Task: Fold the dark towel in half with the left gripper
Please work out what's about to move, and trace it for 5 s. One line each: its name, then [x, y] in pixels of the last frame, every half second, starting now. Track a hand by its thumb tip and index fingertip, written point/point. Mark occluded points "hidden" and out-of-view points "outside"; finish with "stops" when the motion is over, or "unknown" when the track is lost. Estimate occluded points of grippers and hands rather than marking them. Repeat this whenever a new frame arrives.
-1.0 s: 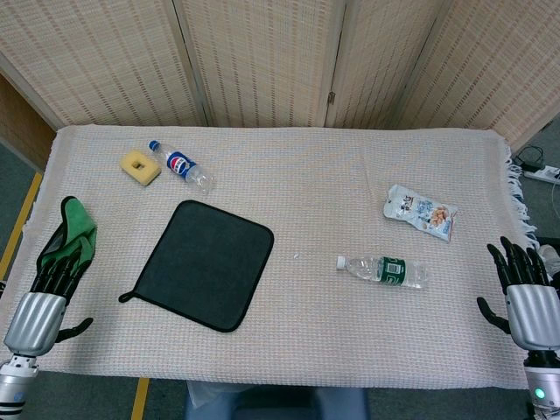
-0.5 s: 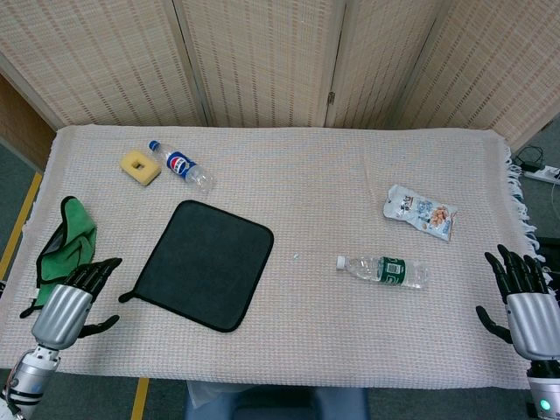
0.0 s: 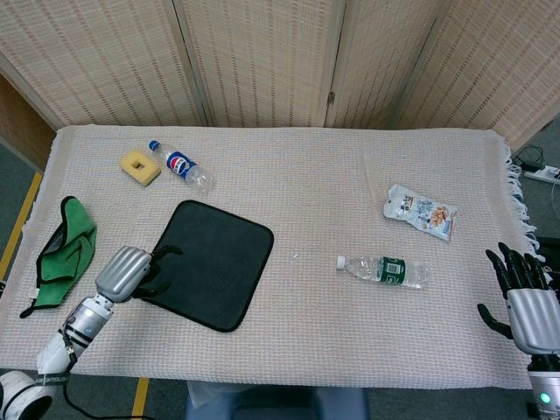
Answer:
dark towel with yellow underside: [205, 265] [205, 265] [205, 265] [205, 265] [205, 265] [205, 265] [205, 265] [203, 268] [199, 278] [195, 283] [193, 286]
left robot hand: [169, 283]/[182, 253] [219, 248]/[231, 225] [223, 234]/[233, 214] [220, 225]/[231, 209] [222, 225]/[232, 212] [224, 223]/[230, 215] [223, 221]/[227, 217] [220, 229]/[224, 226] [209, 262]/[213, 259] [195, 284]/[199, 281] [187, 293]/[191, 290]
right robot hand: [479, 305]/[487, 251] [483, 305]/[491, 251] [498, 306]/[510, 252] [502, 308]/[514, 254] [502, 309]/[514, 256] [504, 310]/[517, 256] [502, 311]/[514, 257] [496, 312]/[506, 259] [486, 315]/[493, 261] [481, 319]/[487, 265] [477, 323]/[482, 268]

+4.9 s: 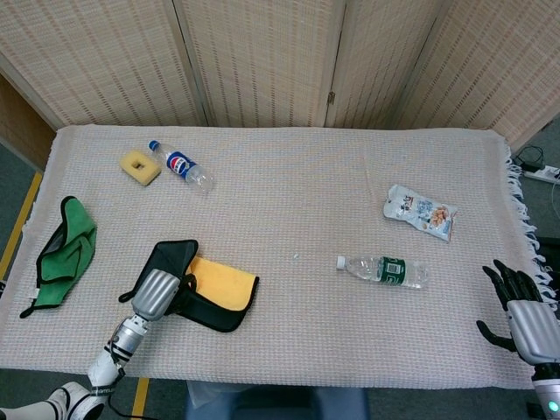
left robot hand: [189, 292]/[193, 290] [180, 297]/[185, 293] [179, 308]/[192, 281] [175, 303]/[193, 271] [195, 274]/[211, 254] [208, 251]/[222, 238] [200, 250]/[209, 240] [195, 250]/[201, 245] [192, 250]/[197, 247] [188, 254]/[193, 251] [183, 255]/[187, 251]
right robot hand: [479, 322]/[484, 268] [471, 325]/[475, 270] [469, 326]/[473, 272] [467, 328]/[470, 274] [471, 331]/[473, 277] [475, 329]/[479, 275] stops

